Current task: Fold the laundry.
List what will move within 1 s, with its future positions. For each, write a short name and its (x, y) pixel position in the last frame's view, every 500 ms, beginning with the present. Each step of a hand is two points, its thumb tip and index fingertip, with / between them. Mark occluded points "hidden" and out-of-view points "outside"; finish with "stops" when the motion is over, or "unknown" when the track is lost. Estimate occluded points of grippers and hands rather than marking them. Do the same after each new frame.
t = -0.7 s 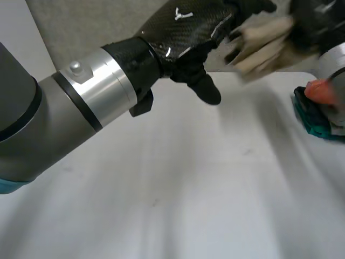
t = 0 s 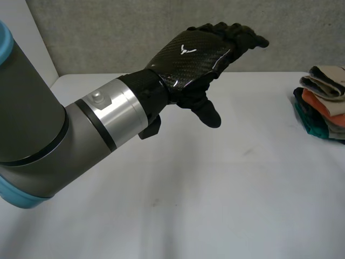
left robot hand: (216, 124)/(266, 44) (235, 131)/(295, 42) (15, 83)/(5, 19)

